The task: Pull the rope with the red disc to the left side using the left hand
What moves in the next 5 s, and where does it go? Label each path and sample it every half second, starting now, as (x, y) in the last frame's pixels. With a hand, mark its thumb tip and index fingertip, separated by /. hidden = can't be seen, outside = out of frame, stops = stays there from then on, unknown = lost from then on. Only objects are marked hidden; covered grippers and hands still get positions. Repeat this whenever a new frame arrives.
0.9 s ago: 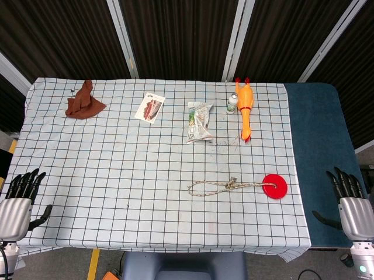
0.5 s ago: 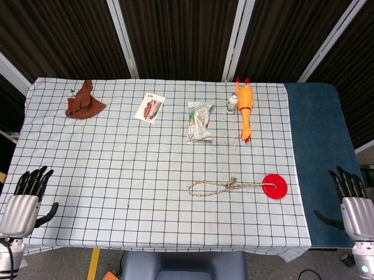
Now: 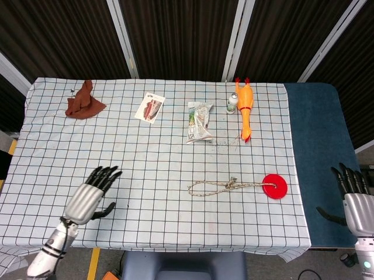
red disc: (275, 186) (275, 186) (275, 186) (275, 186) (275, 186) (275, 186) (268, 187) (260, 188) (245, 189) (164, 180) (103, 177)
knotted beige rope: (226, 187) (226, 187) (226, 187) (226, 187) (226, 187) (226, 187) (221, 192) (215, 196) (201, 187) (115, 171) (53, 167)
left robot hand: (114, 203)/(121, 172) (168, 209)/(184, 183) (181, 210)/(199, 188) (183, 206)/(202, 185) (187, 196)/(194, 188) (188, 194)/(191, 190) (186, 197)/(189, 192) (183, 197)/(187, 193) (162, 186)/(166, 181) (72, 168)/(74, 161) outside
right robot hand: (317, 208)/(332, 167) (321, 206)/(337, 167) (328, 209)/(347, 170) (330, 208)/(349, 169) (329, 207)/(349, 168) (328, 206)/(347, 168) (327, 206)/(345, 168) (326, 206)/(344, 167) (322, 205)/(340, 166) (319, 206)/(335, 166) (316, 207)/(332, 168)

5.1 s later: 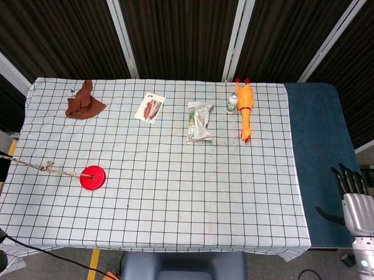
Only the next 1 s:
knotted beige rope: (42, 167) (70, 159) (85, 162)
left robot hand: outside (51, 157)/(50, 153) (61, 174)/(58, 139)

